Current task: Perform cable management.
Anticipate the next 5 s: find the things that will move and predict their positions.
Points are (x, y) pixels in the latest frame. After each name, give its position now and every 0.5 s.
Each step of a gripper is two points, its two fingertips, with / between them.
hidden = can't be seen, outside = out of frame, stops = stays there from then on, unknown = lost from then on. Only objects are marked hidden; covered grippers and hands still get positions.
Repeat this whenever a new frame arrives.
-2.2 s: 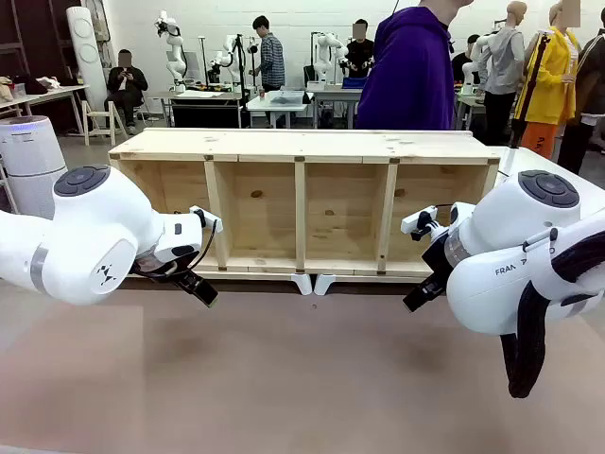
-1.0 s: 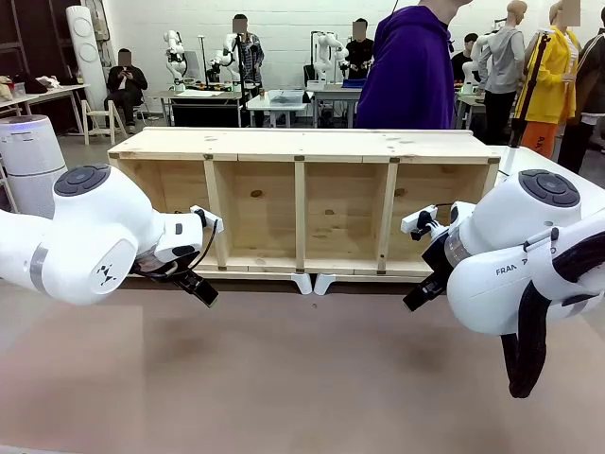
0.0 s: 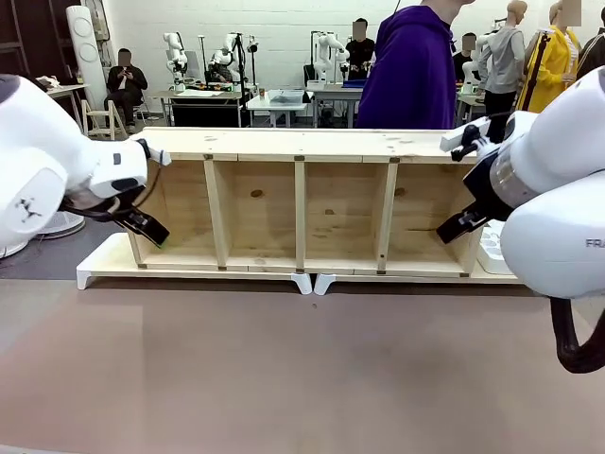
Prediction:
robot's left gripper: (164, 244)/(130, 224) (133, 205)/(93, 184) (101, 189)/(57, 168) stops
robot's right gripper: (484, 217)/(443, 238) (526, 191)/(474, 212) (558, 185)/(498, 205) stops

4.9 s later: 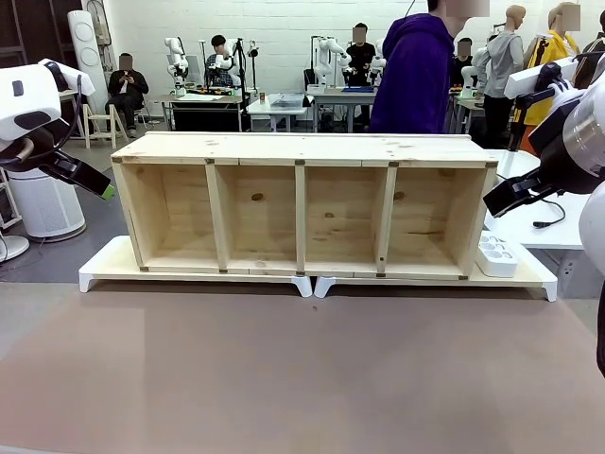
black power cable with plug: (554, 203) (545, 214) hidden hidden hidden hidden hidden (250, 293) (249, 304) (248, 315) (249, 325)

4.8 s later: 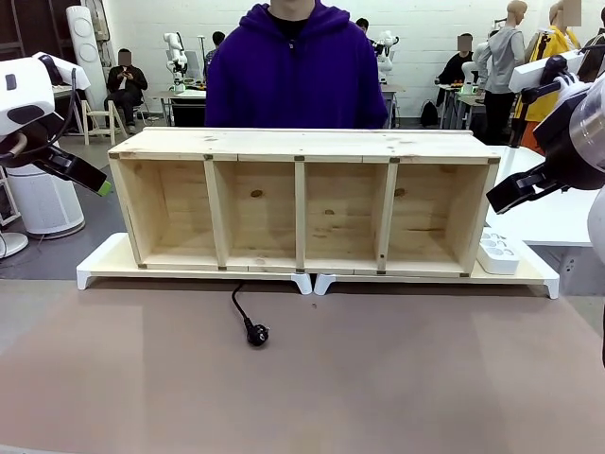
black power cable with plug: (248, 322) (251, 329) (252, 334) (256, 332) stops
robot's right gripper: (557, 186)/(497, 206) (557, 186)/(497, 206) (557, 186)/(497, 206) (548, 187)/(490, 208) (460, 192)/(413, 215) (394, 219)/(351, 235) (350, 242)/(308, 256) (318, 259)/(276, 267) (310, 276)/(269, 286) (312, 274)/(271, 284) (297, 297)/(257, 308)

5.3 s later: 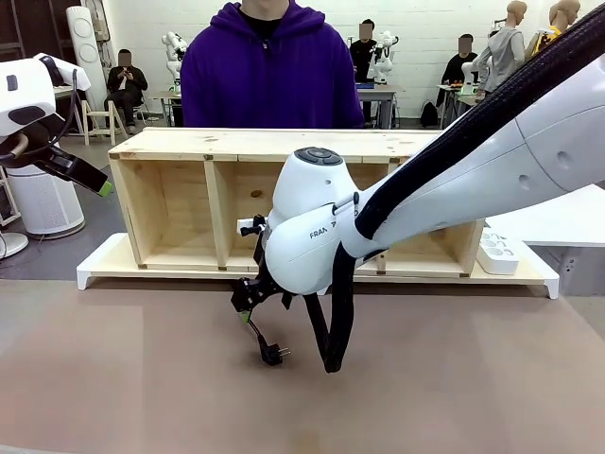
robot's right gripper: (284, 306)/(245, 318) (282, 327)/(245, 339) (272, 331)/(241, 342) (275, 329)/(239, 342) (279, 335)/(242, 347) (277, 343)/(251, 351) (269, 346)/(265, 348) stops

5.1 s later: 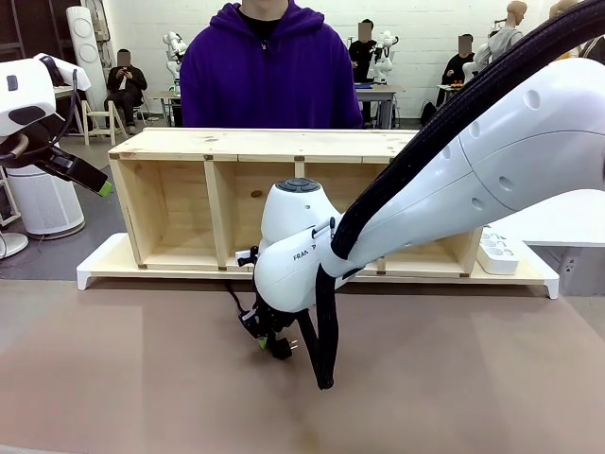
black power cable with plug: (257, 328) (270, 310) (313, 290) (341, 280) (354, 275) (369, 265) (394, 252) (426, 248) (449, 247) stops
robot's right gripper: (270, 343)/(263, 346) (286, 324)/(279, 326) (334, 317)/(326, 319) (375, 306)/(366, 306) (374, 302)/(365, 301) (380, 298)/(370, 297) (476, 249)/(464, 245) (568, 233)/(555, 227) (600, 223)/(589, 218) (579, 218)/(569, 213) (575, 219)/(565, 215)

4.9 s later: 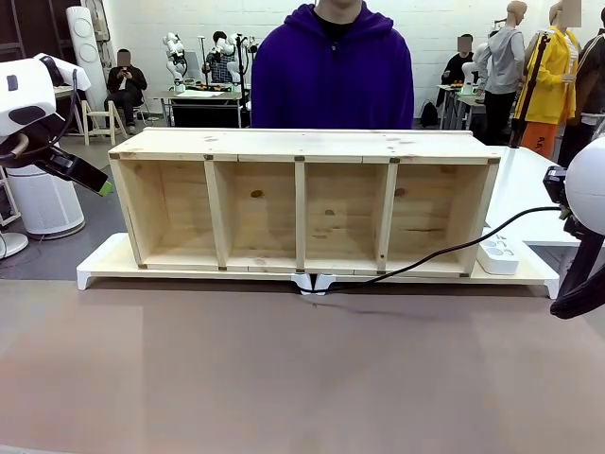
black power cable with plug: (448, 250) (447, 249) (455, 237) (449, 233) (441, 230) (441, 231) (440, 232) (439, 232) (438, 233) stops
robot's right gripper: (576, 219)/(565, 215) (577, 218)/(567, 214) (593, 195)/(583, 193) (577, 189)/(567, 189) (552, 170)/(544, 170) (551, 173)/(543, 173) (550, 173)/(542, 173) (545, 171)/(537, 171) (538, 164)/(530, 164) (533, 168)/(526, 168) (533, 169)/(526, 169)

